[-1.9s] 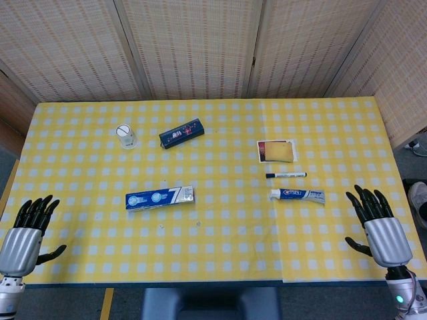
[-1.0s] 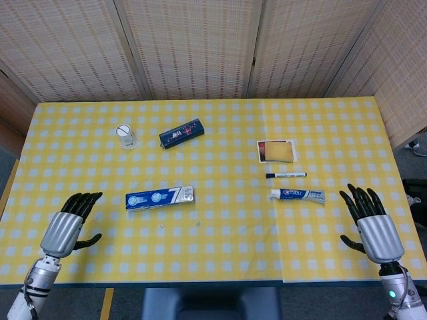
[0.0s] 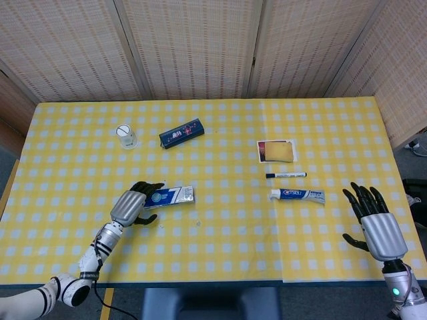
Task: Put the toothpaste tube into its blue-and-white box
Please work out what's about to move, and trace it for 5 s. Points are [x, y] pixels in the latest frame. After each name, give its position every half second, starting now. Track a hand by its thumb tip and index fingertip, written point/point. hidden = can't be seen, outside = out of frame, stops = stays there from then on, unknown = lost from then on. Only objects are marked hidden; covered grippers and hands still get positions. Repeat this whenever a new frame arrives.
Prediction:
blue-and-white toothpaste box: [160, 198] [160, 198] [162, 201] [163, 202] [158, 206] [149, 206] [141, 203] [140, 201] stops
toothpaste tube with white cap: [298, 195] [298, 195] [298, 195] [298, 195] [298, 195] [298, 195] [298, 195] [298, 195] [298, 195] [293, 187] [290, 182]
left robot hand: [157, 215]/[164, 184] [161, 210]/[167, 184] [164, 211]/[170, 190] [166, 212]/[172, 192] [159, 216]/[164, 195] [149, 218]/[154, 195] [142, 215]/[145, 192] [141, 212]/[144, 190] stops
right robot hand: [343, 235]/[343, 189] [345, 234]/[345, 189] [347, 233]/[348, 188] [346, 235]/[347, 190] [331, 231]/[327, 186] [310, 217]/[302, 182] [296, 205]/[287, 179] [289, 201]/[282, 180] [287, 200]/[281, 184] [284, 191]/[280, 175] [282, 183]/[282, 166]

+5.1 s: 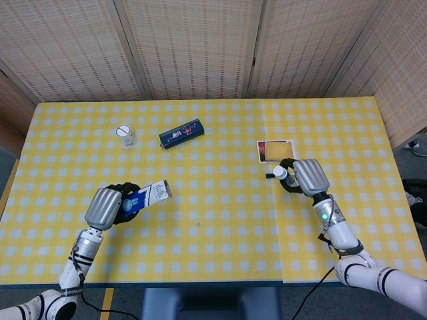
blue-and-white toothpaste box: [137, 200] [139, 202] [152, 204] [163, 207] [170, 210] [174, 211] [173, 209] [166, 201] stops
toothpaste tube with white cap: [289, 181] [271, 176] [250, 173] [235, 175] [229, 174] [226, 173] [221, 174] [217, 178] [212, 183] [203, 189] [197, 192]
left robot hand: [138, 211]/[141, 189] [140, 214]/[142, 191] [154, 215]/[155, 193] [166, 218]/[166, 195] [174, 221]/[174, 198] [177, 222]/[177, 198] [177, 220]/[177, 196] [170, 212]/[169, 188] stops
right robot hand: [281, 181]/[282, 164] [272, 178]/[273, 157] [257, 171]/[260, 151] [243, 171]/[244, 153] [236, 168]/[236, 153] [232, 167]/[231, 152] [227, 169]/[225, 154] [226, 176]/[221, 165] [221, 181]/[215, 171] [212, 188]/[206, 177] [205, 194]/[201, 177]

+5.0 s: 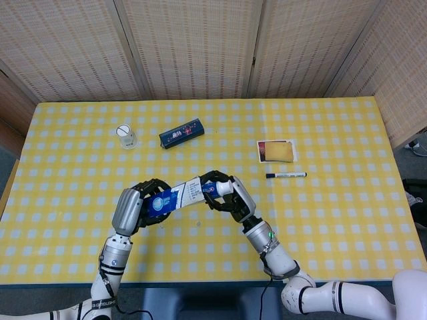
blue-and-white toothpaste box: [167, 200] [164, 196] [159, 192] [147, 187] [144, 187] [153, 193] stops
toothpaste tube with white cap: [197, 193] [194, 183] [189, 177] [171, 168] [163, 166] [173, 177] [173, 178] [170, 180] [161, 188] hidden [156, 193]
left robot hand: [169, 212]/[171, 188] [168, 208]/[167, 185] [163, 204]/[161, 181] [155, 195]/[148, 174] [154, 191]/[144, 173] [161, 199]/[154, 179] [161, 200]/[154, 179] [162, 201]/[154, 180] [163, 203]/[155, 182] [164, 205]/[157, 183] [159, 205]/[153, 183]
right robot hand: [205, 194]/[200, 179] [208, 193]/[207, 155] [216, 193]/[211, 152] [228, 193]/[225, 148] [235, 193]/[232, 146] [217, 198]/[211, 149] [202, 206]/[195, 154] [197, 210]/[192, 159] [189, 217]/[181, 169] [193, 220]/[184, 170] [216, 215]/[209, 159]

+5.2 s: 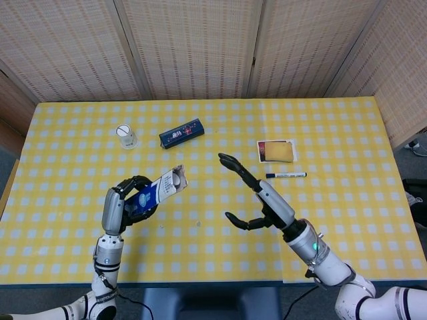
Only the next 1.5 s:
blue-and-white toothpaste box: [153, 194] [157, 210] [155, 217] [156, 219]
left robot hand: [157, 205]/[151, 183] [155, 222]/[158, 199] [153, 228]/[159, 207] [157, 229]/[164, 200]
right robot hand: [225, 213]/[219, 154] [265, 218]/[256, 174] [280, 221]/[268, 186] [282, 222]/[270, 187]

